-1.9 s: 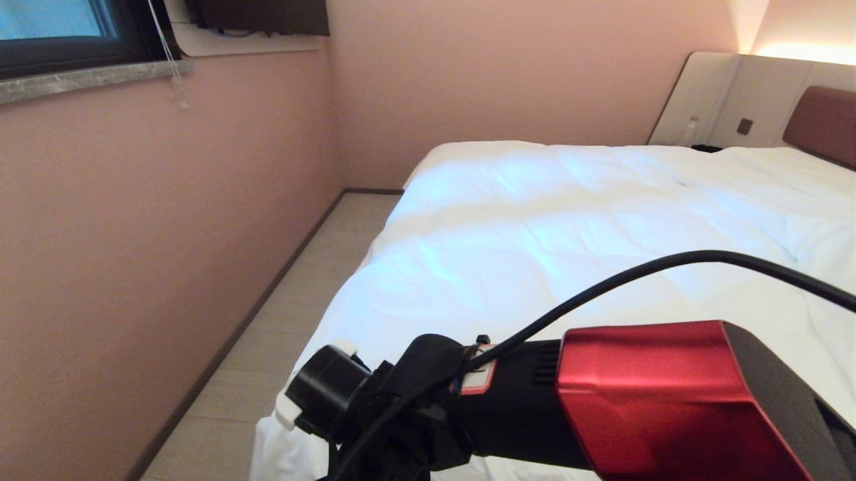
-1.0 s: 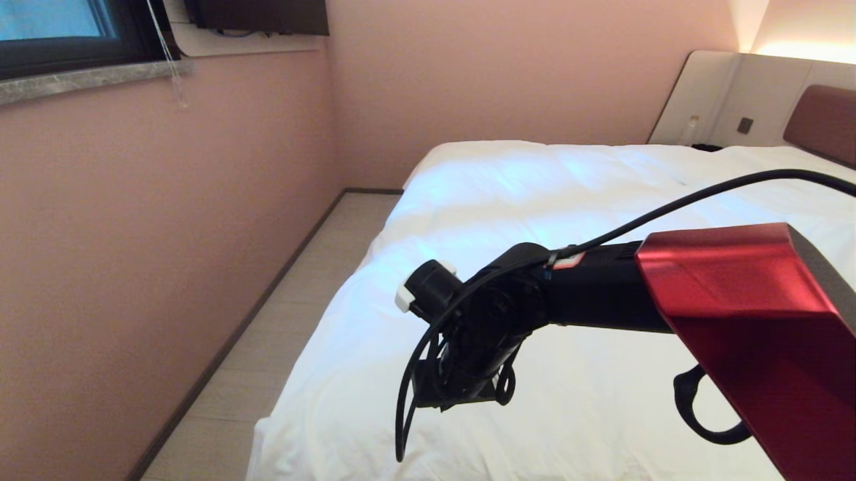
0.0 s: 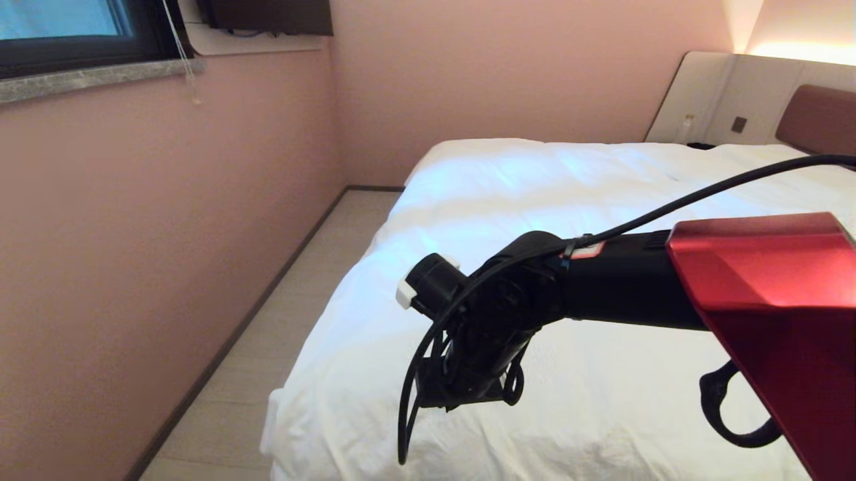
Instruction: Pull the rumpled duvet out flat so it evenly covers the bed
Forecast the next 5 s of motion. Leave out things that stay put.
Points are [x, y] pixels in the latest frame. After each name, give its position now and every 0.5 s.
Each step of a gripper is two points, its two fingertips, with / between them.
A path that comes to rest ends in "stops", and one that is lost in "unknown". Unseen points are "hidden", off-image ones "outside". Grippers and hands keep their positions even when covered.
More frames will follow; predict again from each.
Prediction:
robot's right gripper: [441, 402]/[441, 402] [441, 401]/[441, 401] [446, 380]/[447, 380] [468, 321]/[469, 321] [625, 267]/[625, 267] outside outside stops

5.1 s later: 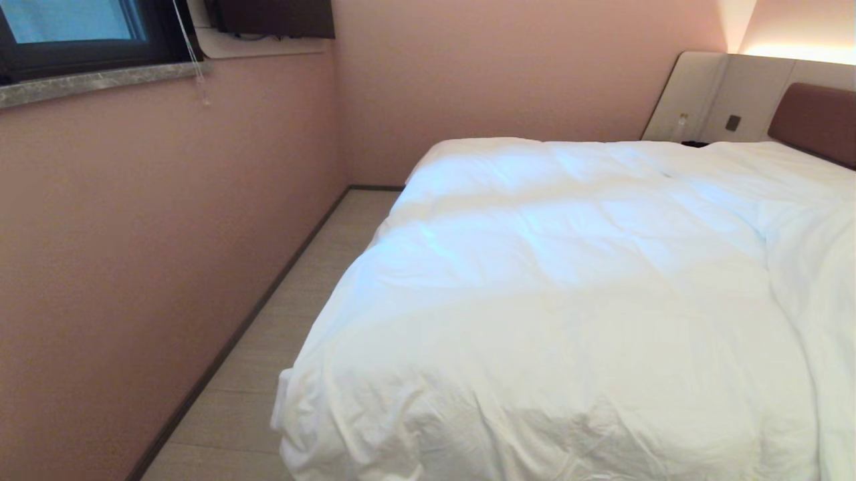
white duvet: [591, 315] [591, 315] [591, 315] [591, 315] [591, 315] [591, 315] [591, 315] [590, 315] [580, 316] [569, 317] [555, 318]

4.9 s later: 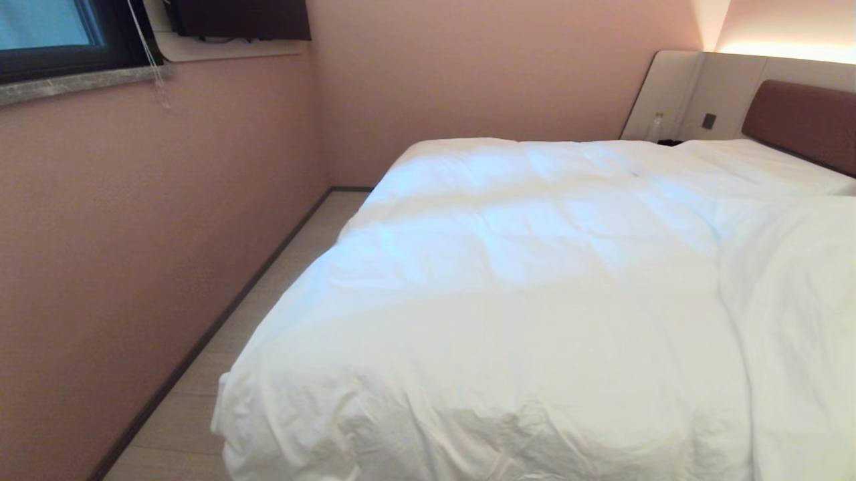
white duvet: [562, 318] [538, 318] [514, 318] [480, 317] [443, 317] [409, 317] [375, 318] [357, 318] [342, 318] stops

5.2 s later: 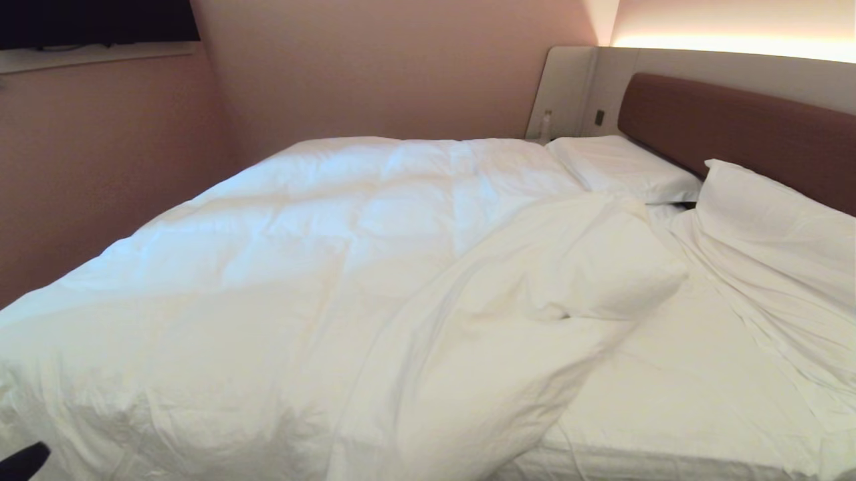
robot's left gripper: [45, 439]/[46, 439] [275, 297]/[276, 296] [366, 262]/[367, 261] [382, 278]/[382, 277] [387, 289]/[388, 288] [397, 296]/[397, 295] [399, 297]/[404, 293] [407, 307]/[427, 291] [393, 311]/[424, 294] [383, 318]/[420, 306] [381, 325]/[422, 315]

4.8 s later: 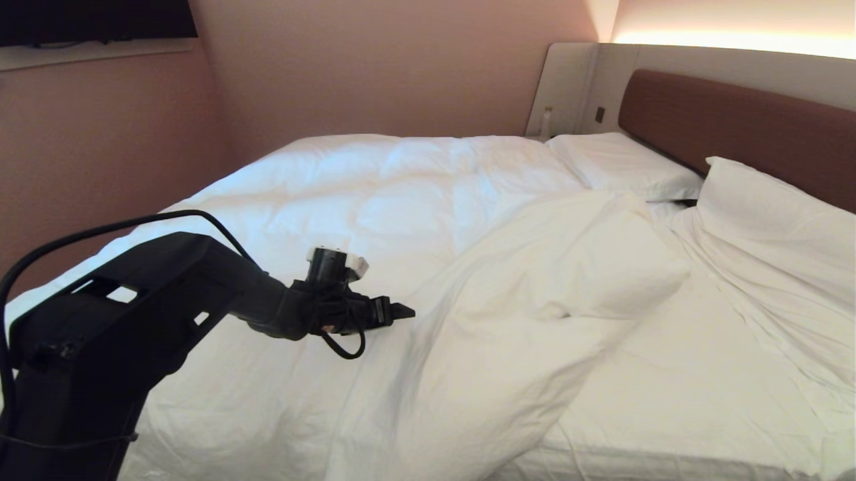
robot's left gripper: [379, 321]/[418, 311] [393, 330]/[436, 323] [402, 335]/[447, 333] [437, 335]/[485, 329] [464, 346]/[515, 338] [479, 346]/[523, 337] [503, 343]/[505, 342] [531, 359]/[533, 359] [599, 434]/[601, 434] [602, 480]/[605, 480] outside

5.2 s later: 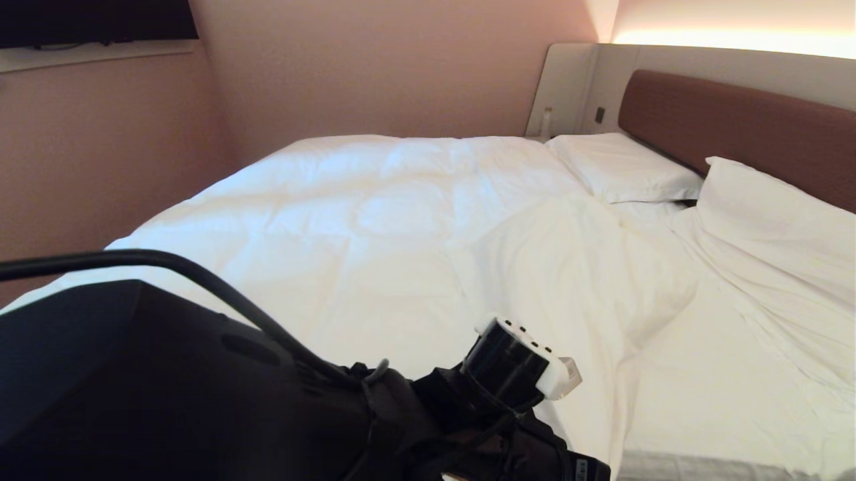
robot's left gripper: outside [578, 429]/[654, 456] [441, 378]/[502, 389] [410, 271]/[463, 263] [437, 255]/[485, 246] [448, 299]/[495, 295] [482, 314]/[533, 311] [521, 327]/[579, 321] [536, 338]/[599, 335] [485, 312]/[537, 302] [493, 298]/[502, 296]

